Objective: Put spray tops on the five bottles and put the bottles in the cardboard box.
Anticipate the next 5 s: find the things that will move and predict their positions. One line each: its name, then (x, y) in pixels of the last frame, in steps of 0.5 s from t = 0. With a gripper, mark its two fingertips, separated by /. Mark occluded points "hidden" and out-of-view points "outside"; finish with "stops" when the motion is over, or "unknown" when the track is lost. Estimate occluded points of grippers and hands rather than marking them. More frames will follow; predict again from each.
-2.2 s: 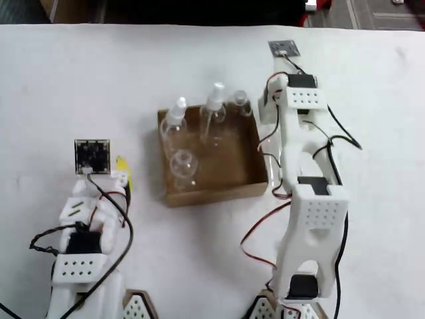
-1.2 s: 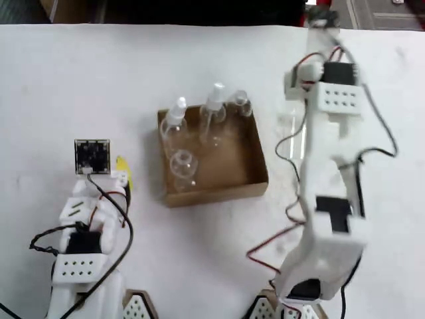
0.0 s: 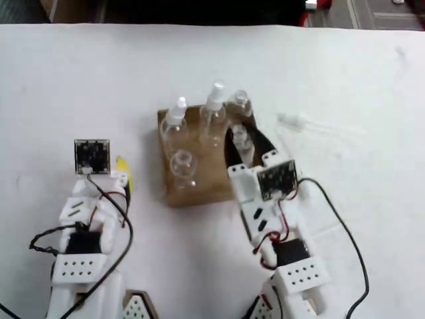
right gripper: (230, 128)/(244, 122) (228, 132)/(244, 124) (225, 135)/(243, 127) (226, 136)/(245, 128) (227, 136)/(246, 128) (236, 125)/(256, 117) (283, 97)/(308, 94) (300, 102)/(322, 97) (287, 128)/(301, 115) (291, 119)/(301, 109) (295, 77)/(311, 70)

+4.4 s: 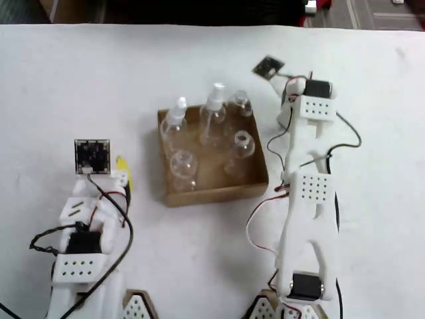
white spray top with tube: hidden hidden hidden (311, 32) (292, 34) (272, 36) (253, 39) (262, 42) (256, 43) stops
right gripper: (290, 128)/(299, 117) (294, 85)/(309, 78) (299, 43)/(318, 39) (304, 0)/(328, 0) (285, 3)/(308, 3) (267, 6)/(289, 7) (248, 9)/(269, 10) (258, 14)/(278, 16) (252, 16)/(273, 17) (254, 16)/(275, 17) (255, 12)/(276, 14)

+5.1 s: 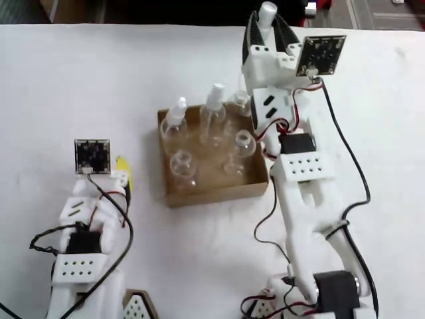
white spray top with tube: (256, 42) (253, 57) (251, 72) (248, 86) (243, 98) (239, 108) stops
right gripper: (255, 11)/(276, 13) (252, 28)/(269, 30) (249, 44)/(266, 46) (246, 57)/(264, 59) (241, 65)/(260, 65) (241, 66)/(263, 66) (279, 55)/(301, 56) (332, 104)/(359, 106) (316, 159)/(332, 151) (300, 215)/(305, 196) (291, 241)/(290, 220)

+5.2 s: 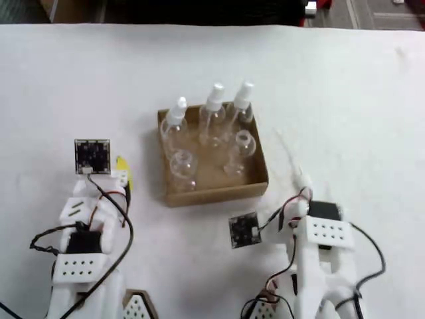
right gripper: (290, 245)/(287, 225) (307, 241)/(308, 225) (345, 251)/(347, 231) (327, 249)/(328, 228) (316, 247)/(315, 224) (317, 248)/(312, 225) (323, 241)/(314, 223) (319, 234)/(311, 221) (319, 218)/(315, 207) (332, 179)/(335, 167) (341, 131)/(354, 121)

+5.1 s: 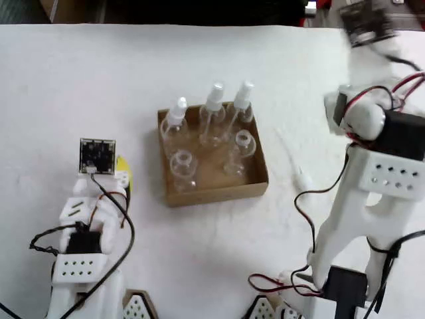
white spray top with tube: hidden (347, 100) (300, 103) (277, 98) (245, 90) (248, 91) (245, 98) (243, 112) (243, 126) (242, 133) (243, 135)
right gripper: (343, 121)/(357, 112) (347, 60)/(377, 66) (296, 66)/(321, 68) (275, 64)/(301, 63) (238, 58)/(261, 56) (243, 59)/(265, 54) (240, 68)/(260, 63) (238, 84)/(257, 80) (238, 100)/(255, 97) (237, 109)/(254, 108) (238, 111)/(255, 110)

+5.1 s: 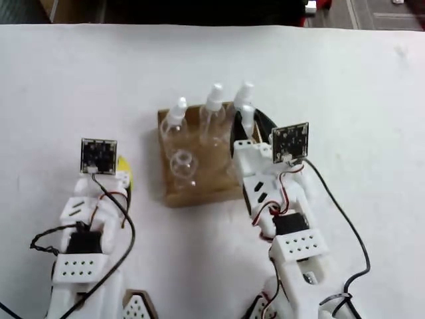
white spray top with tube: (295, 169) (295, 169) hidden (295, 169) (295, 169) (295, 169) hidden hidden hidden (322, 174) (321, 173)
right gripper: (238, 111)/(256, 110) (233, 120)/(254, 114) (288, 92)/(315, 88) (335, 120)/(362, 119) (305, 184)/(324, 171) (298, 189)/(312, 179) (326, 180)/(336, 181) (345, 173)/(352, 183) (332, 176)/(339, 188) (333, 164)/(350, 168) (353, 165)/(369, 150)

